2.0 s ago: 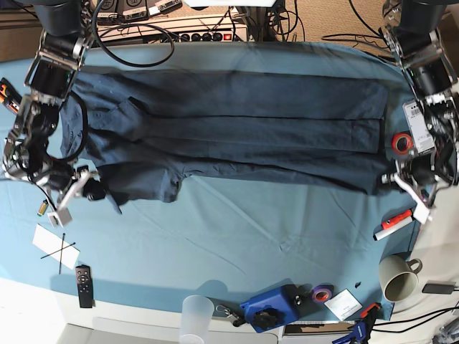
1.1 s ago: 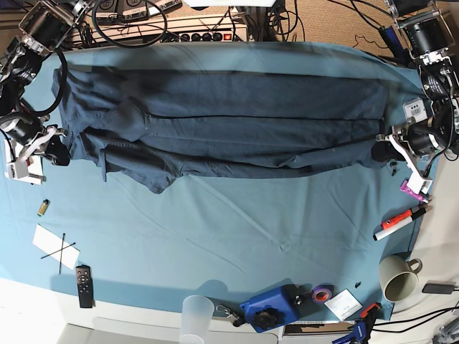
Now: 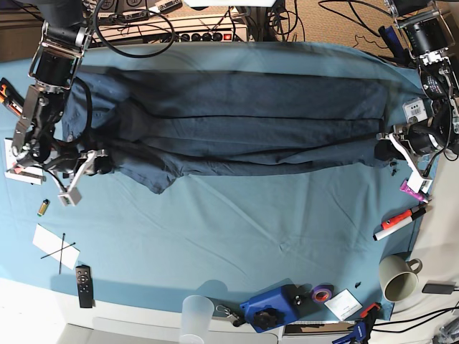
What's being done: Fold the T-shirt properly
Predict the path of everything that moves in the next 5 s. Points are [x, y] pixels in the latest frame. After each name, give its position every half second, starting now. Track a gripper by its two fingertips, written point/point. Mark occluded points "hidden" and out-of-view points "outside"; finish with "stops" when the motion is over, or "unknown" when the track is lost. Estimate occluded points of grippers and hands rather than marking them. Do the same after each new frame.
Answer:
dark blue T-shirt: [217, 124] [214, 125] [214, 119] [214, 114] [214, 111] [214, 110] [214, 110] [216, 110] [219, 111] [211, 112] [195, 112]
robot's left gripper: [379, 160]/[378, 160] [379, 161]/[378, 161] [378, 159]/[377, 159] [385, 153]/[384, 153] [383, 136]/[382, 136] [390, 131]/[374, 128] [380, 126]/[364, 125] [369, 121]/[367, 121] [380, 131]/[378, 131] [327, 123]/[325, 121] [248, 136]/[245, 134]
robot's right gripper: [111, 160]/[101, 163] [105, 172]/[104, 172] [109, 162]/[108, 162] [80, 138]/[79, 139] [72, 110]/[71, 110] [75, 107]/[69, 108] [76, 107]/[69, 108] [75, 107]/[69, 108] [75, 108]/[68, 109] [74, 112]/[67, 114] [74, 113]/[67, 114]

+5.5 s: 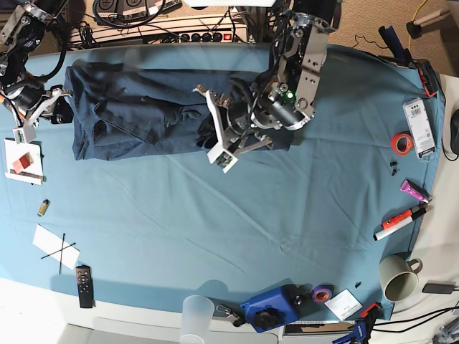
dark blue T-shirt: [179, 112] [179, 112] [179, 112] [179, 112] [179, 112] [180, 112] [180, 112] [150, 119] [146, 123] [165, 124] [182, 127]
robot's left gripper: [203, 136]/[201, 134] [204, 149]/[190, 140] [240, 131]/[240, 130] [250, 123]/[249, 123] [249, 122]/[249, 122] [248, 123]/[248, 123] [248, 124]/[248, 123] [261, 118]/[261, 118] [314, 126]/[313, 126] [357, 128]/[356, 128] [359, 128]/[358, 128]
robot's right gripper: [74, 113]/[67, 114] [74, 115]/[67, 116] [64, 119]/[58, 120] [62, 119]/[51, 121] [66, 114]/[50, 115] [97, 116]/[87, 113] [117, 111]/[116, 110] [71, 129]/[70, 129] [71, 145]/[69, 145] [140, 137]/[137, 138] [184, 138]/[182, 140]

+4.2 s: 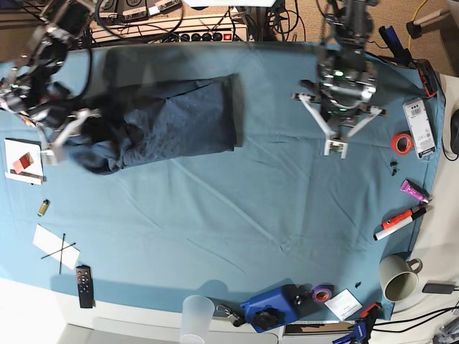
dark blue T-shirt: [154, 123] [172, 125] [183, 128] [184, 130] [186, 132] [190, 132] [187, 129] [182, 126] stops
robot's left gripper: [335, 126]/[334, 126] [360, 126]/[359, 126] [356, 128]/[355, 128] [355, 126]/[355, 126] [355, 126]/[355, 125] [355, 123]/[354, 123] [355, 123]/[354, 123] [361, 129]/[360, 129] [360, 127]/[359, 127] [384, 120]/[383, 120] [401, 90]/[400, 90]
robot's right gripper: [104, 133]/[102, 133] [162, 133]/[160, 134] [216, 130]/[206, 138] [216, 123]/[206, 130] [214, 137]/[204, 145] [193, 146]/[185, 151] [147, 115]/[146, 115] [134, 161]/[134, 161] [150, 153]/[149, 153] [129, 145]/[129, 146] [138, 82]/[138, 82]

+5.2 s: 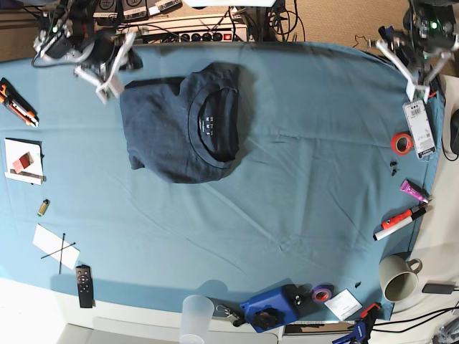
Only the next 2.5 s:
robot's left gripper: [398, 67]/[397, 67] [378, 7]/[378, 7] outside outside outside outside
robot's right gripper: [140, 55]/[139, 56] outside outside outside outside outside

